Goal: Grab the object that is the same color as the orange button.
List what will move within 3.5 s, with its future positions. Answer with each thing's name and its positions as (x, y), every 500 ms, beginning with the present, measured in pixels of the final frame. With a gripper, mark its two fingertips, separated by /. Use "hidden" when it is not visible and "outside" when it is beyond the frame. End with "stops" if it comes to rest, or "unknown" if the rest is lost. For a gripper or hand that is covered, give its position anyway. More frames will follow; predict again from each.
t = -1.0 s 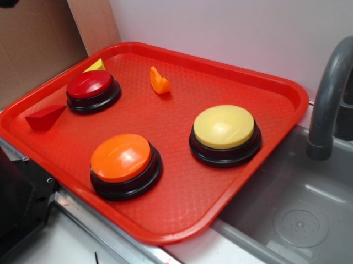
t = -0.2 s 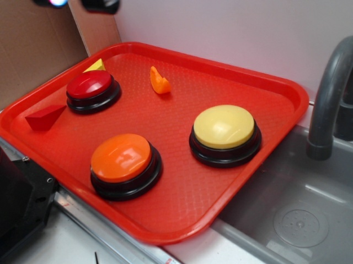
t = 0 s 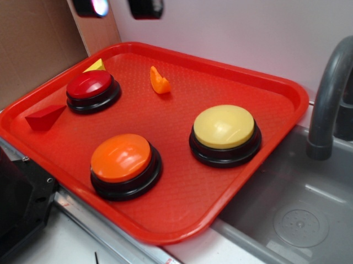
robot's right gripper: (100, 36)/(142, 36) (132, 59)/(173, 47) (131, 75)/(170, 60) (139, 95)/(177, 84) (148, 106)/(180, 99) (158, 97)/(177, 93) (118, 42)/(140, 41) (58, 18)/(74, 16)

